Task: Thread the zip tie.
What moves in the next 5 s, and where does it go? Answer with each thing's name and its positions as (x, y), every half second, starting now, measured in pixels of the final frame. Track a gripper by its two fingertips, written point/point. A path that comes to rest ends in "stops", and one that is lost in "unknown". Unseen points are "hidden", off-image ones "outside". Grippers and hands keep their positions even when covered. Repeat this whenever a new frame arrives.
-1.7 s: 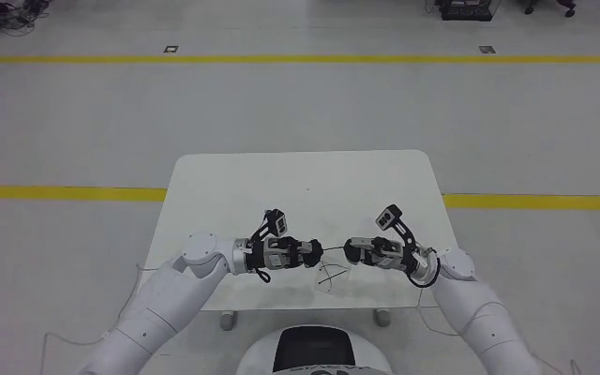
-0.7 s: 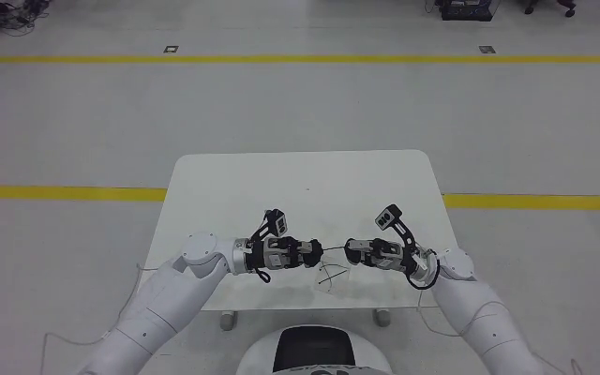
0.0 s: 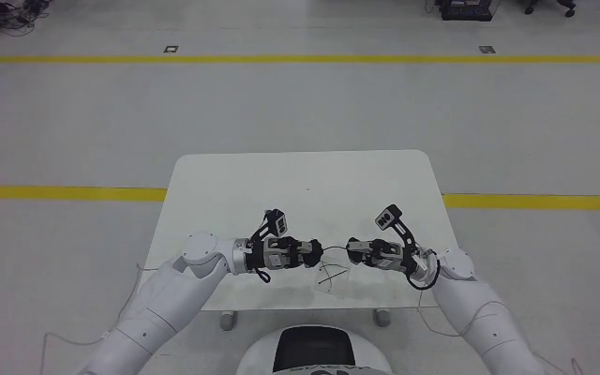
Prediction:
black zip tie: (330, 247) (330, 247) (330, 248) (331, 248) (331, 246) (331, 241) (331, 236) (326, 236) stops
robot's left gripper: (322, 250)/(322, 249) (322, 250)/(322, 249) (322, 250)/(322, 249) (322, 253)/(322, 246) (316, 268)/(313, 230) (319, 258)/(321, 223) (322, 253)/(324, 219) (324, 253)/(327, 219) (325, 254)/(329, 220) stops
robot's right gripper: (346, 246)/(346, 246) (348, 242)/(343, 248) (346, 245)/(346, 245) (348, 243)/(347, 244) (348, 241)/(348, 242) (349, 235)/(348, 236) (348, 231)/(347, 232) (344, 232)/(343, 232) stops

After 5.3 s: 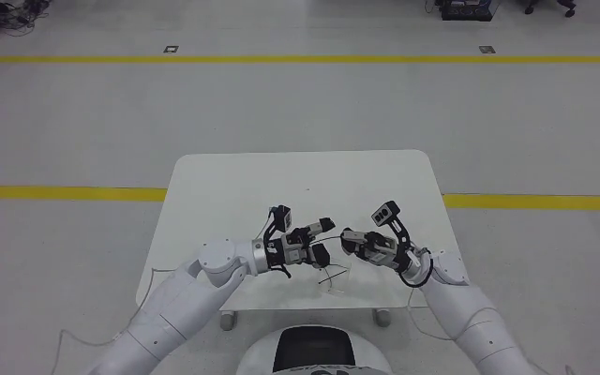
robot's left gripper: (327, 256)/(330, 221) (327, 257)/(330, 221) (326, 257)/(329, 221) (329, 254)/(332, 223) (330, 253)/(334, 226) (333, 250)/(335, 229) (333, 248)/(336, 232) (334, 245)/(336, 235) (334, 245)/(335, 239) (335, 244)/(335, 243) (335, 244)/(335, 243)

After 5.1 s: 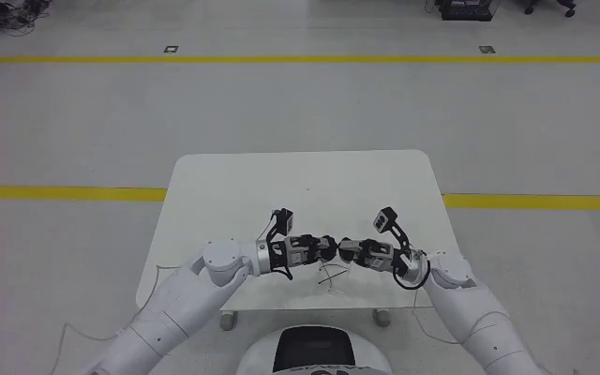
black zip tie: (322, 247) (322, 247) (316, 247) (310, 248) (307, 247) (300, 242) (288, 234) (284, 231) stops
robot's left gripper: (335, 245)/(336, 244) (336, 245)/(336, 245) (335, 242)/(336, 242) (328, 237)/(328, 236) (321, 240)/(321, 240) (316, 234)/(316, 234) (297, 227)/(297, 226) stops
robot's right gripper: (338, 244)/(337, 245) (338, 244)/(337, 245) (355, 226)/(339, 252) (359, 225)/(340, 255) (359, 225)/(340, 255) (359, 225)/(340, 255) (359, 225)/(340, 255) (344, 234)/(345, 259) (338, 244)/(353, 256) (334, 256)/(359, 254) (338, 266)/(362, 247)

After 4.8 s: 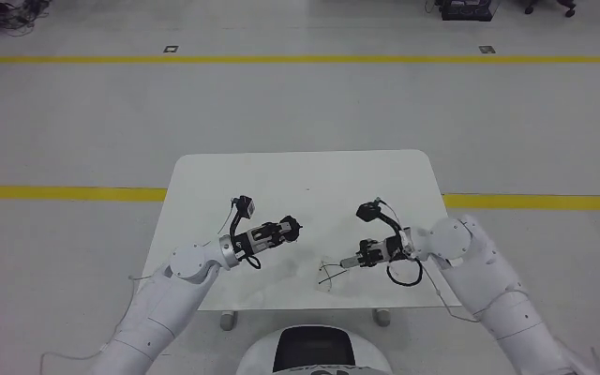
robot's right gripper: (340, 265)/(362, 251) (335, 264)/(360, 244) (330, 270)/(355, 241) (327, 271)/(351, 240) (320, 280)/(342, 246) (318, 282)/(339, 247) (320, 275)/(333, 255) (328, 275)/(337, 260) (333, 277)/(341, 262) (331, 278)/(337, 263) (330, 272)/(333, 265)

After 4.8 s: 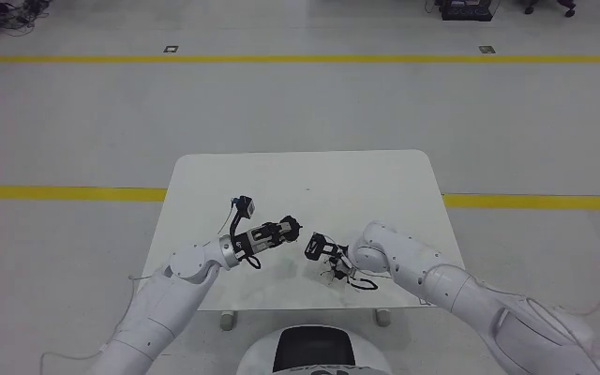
black zip tie: (335, 270) (334, 269) (334, 267) (335, 262) (333, 255) (331, 244) (332, 221) (337, 203) (335, 199) (330, 201) (329, 202)
robot's right gripper: (331, 274)/(335, 265) (330, 272)/(333, 264) (332, 268)/(332, 268) (331, 263)/(331, 262) (328, 248)/(328, 248) (326, 238)/(326, 238) (330, 207)/(330, 207) (340, 193)/(340, 193) (332, 195)/(332, 195) stops

